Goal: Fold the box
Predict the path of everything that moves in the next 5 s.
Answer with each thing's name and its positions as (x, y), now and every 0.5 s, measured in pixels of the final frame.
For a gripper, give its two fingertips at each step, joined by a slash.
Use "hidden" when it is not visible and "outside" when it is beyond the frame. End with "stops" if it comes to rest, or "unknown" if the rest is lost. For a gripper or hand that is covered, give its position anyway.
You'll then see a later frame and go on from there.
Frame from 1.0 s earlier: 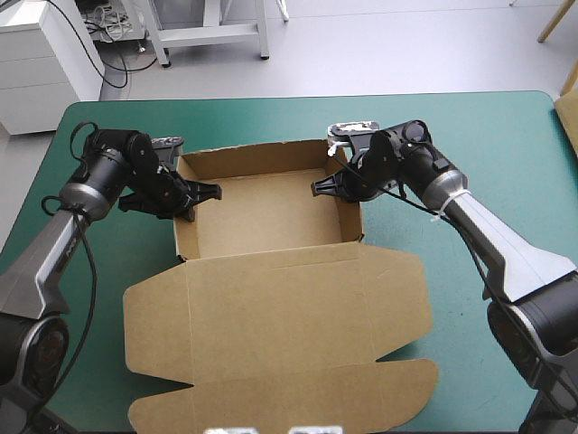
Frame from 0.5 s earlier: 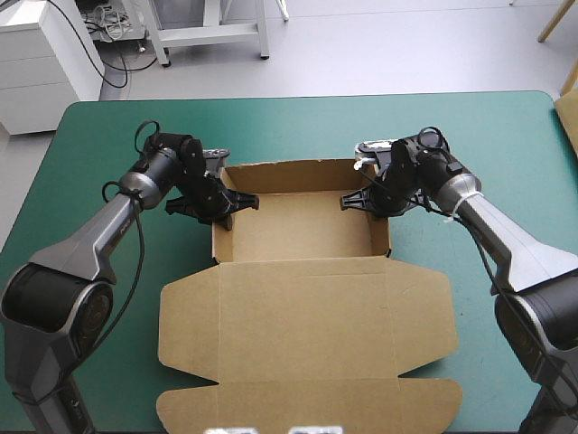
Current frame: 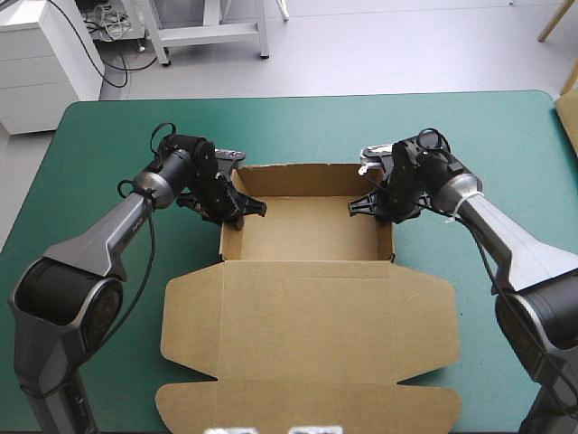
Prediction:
brown cardboard box: (309, 307) (312, 307) (316, 306) (320, 305) (320, 305) (316, 306) (342, 297) (438, 282) (522, 271) (528, 274) (531, 274)
left gripper: (232, 228)/(240, 228) (204, 210)/(222, 220) (176, 192)/(204, 212) (148, 174)/(186, 204) (144, 293)/(162, 325) (140, 357)/(154, 400) (142, 362)/(155, 408) stops
right gripper: (380, 222)/(388, 221) (380, 210)/(395, 208) (380, 199)/(402, 196) (380, 187)/(408, 184) (372, 207)/(388, 202) (374, 212)/(382, 210) (397, 198)/(405, 196) outside outside outside outside

